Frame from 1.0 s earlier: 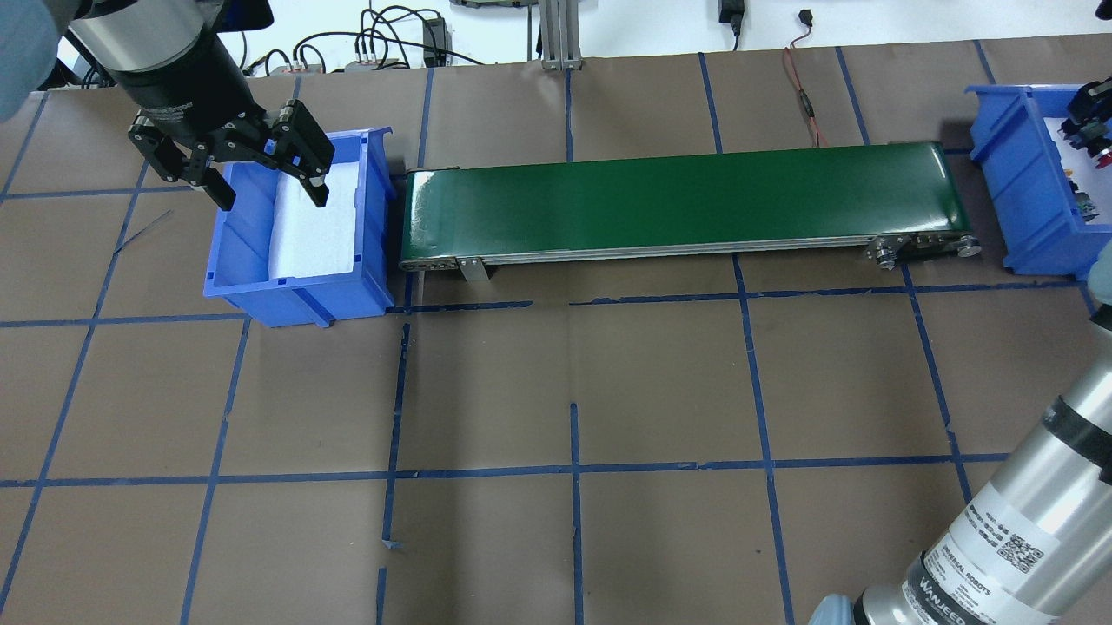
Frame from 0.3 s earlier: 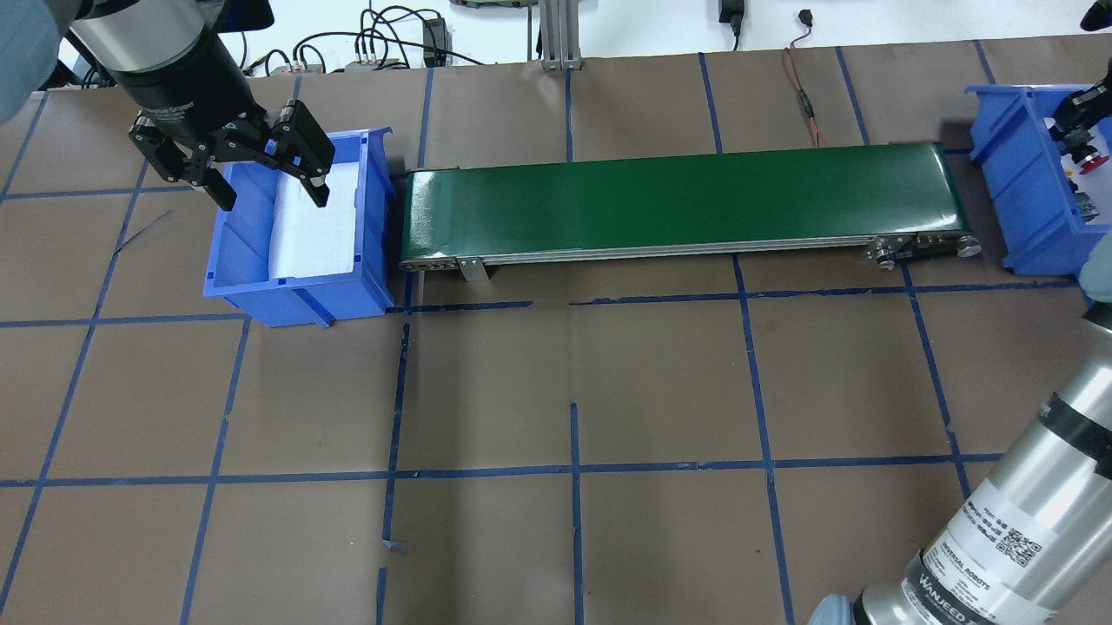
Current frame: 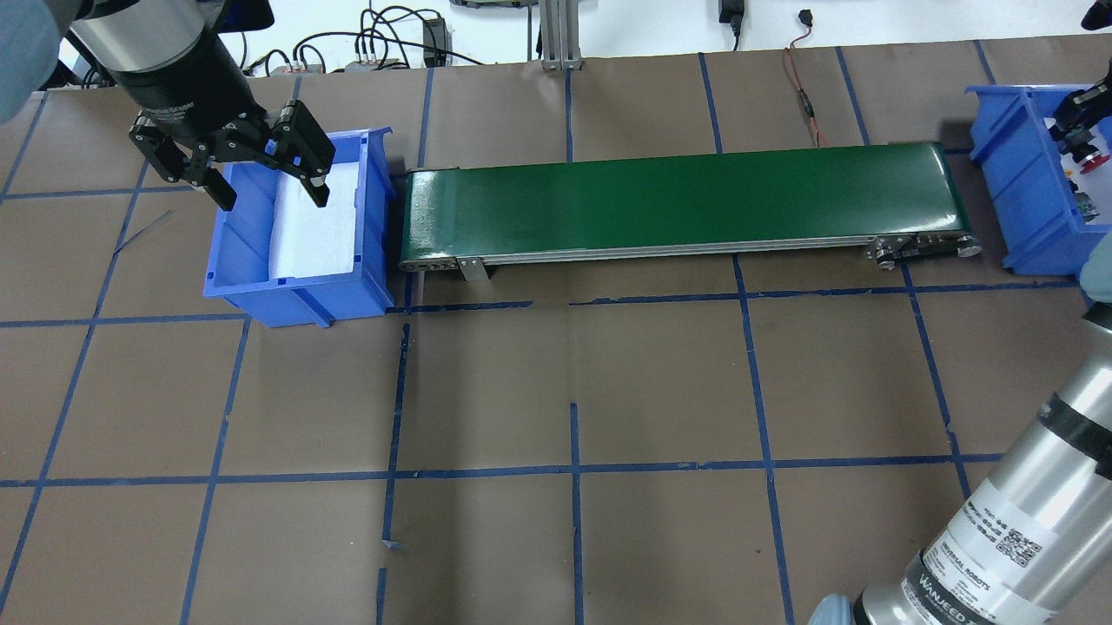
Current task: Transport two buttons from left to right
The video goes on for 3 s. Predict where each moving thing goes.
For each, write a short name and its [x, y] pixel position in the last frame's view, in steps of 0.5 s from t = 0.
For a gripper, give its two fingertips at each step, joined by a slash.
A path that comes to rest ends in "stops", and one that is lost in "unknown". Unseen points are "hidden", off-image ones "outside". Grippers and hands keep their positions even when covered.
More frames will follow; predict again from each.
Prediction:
robot's right gripper: [1065, 130]/[1089, 122] [1066, 129]/[1093, 120] [1071, 124]/[1100, 115] outside [943, 38]/[992, 21] [815, 94]/[903, 81] [816, 163]/[914, 153]

